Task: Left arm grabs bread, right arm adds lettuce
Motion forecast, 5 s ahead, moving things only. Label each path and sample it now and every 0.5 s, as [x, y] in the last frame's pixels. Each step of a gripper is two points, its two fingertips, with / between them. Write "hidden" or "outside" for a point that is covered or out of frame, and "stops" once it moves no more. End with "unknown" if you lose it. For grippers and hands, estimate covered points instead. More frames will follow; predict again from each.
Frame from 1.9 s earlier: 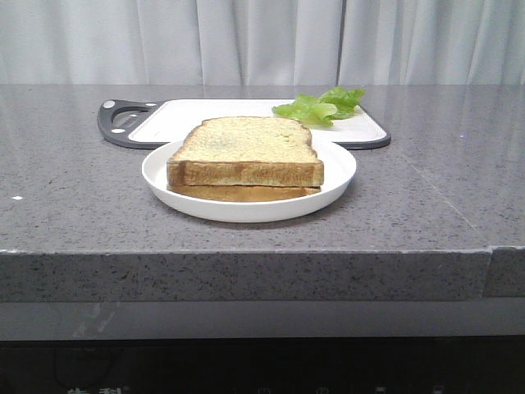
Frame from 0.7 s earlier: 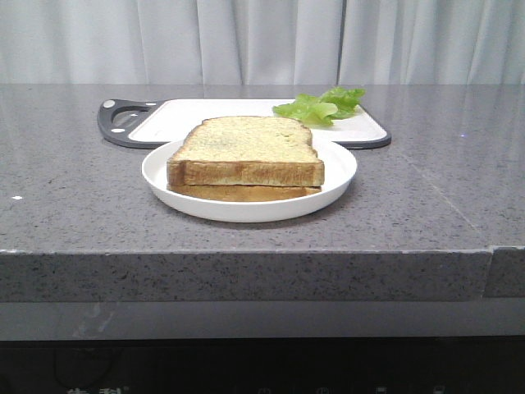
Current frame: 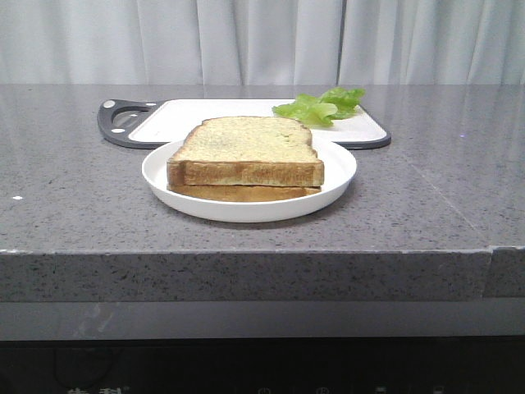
thick slice of bread: [245, 151] [245, 151] [245, 151] [245, 151] [245, 151] [245, 151] [245, 151] [236, 134] [156, 45] [18, 34] [6, 31]
robot's left gripper: outside outside outside outside [93, 79]/[135, 42] [186, 145]/[225, 115] [198, 160]/[222, 142] [208, 142]/[212, 139] outside outside outside

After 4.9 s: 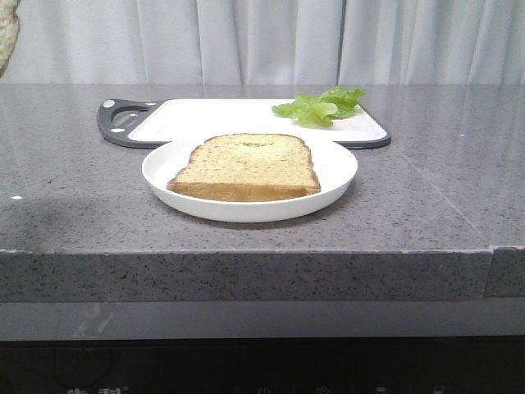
green lettuce leaf: [320, 107] [320, 107] [320, 107] [319, 107] [307, 105] [309, 61] [304, 20] [256, 63] [235, 119] [243, 142] [245, 144]
robot's right gripper: outside [496, 2]/outside [374, 44]/[410, 62] [339, 82]/[369, 98] [319, 97]/[339, 107] [326, 64]/[329, 66] outside outside [263, 83]/[267, 87] [276, 90]/[303, 108] [428, 16]/[472, 32]

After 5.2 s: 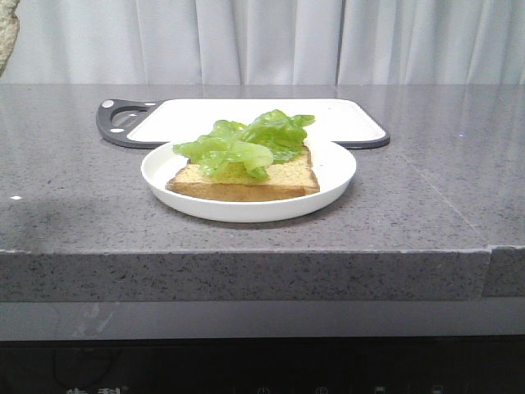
thick slice of bread: [6, 31] [15, 54] [124, 35] [219, 35] [231, 90] [229, 108] [232, 115] [236, 124] stops
robot's left gripper: outside outside outside outside [196, 88]/[198, 83] [193, 92]/[195, 88] [188, 102]/[200, 79] [163, 100]/[185, 62] outside outside outside

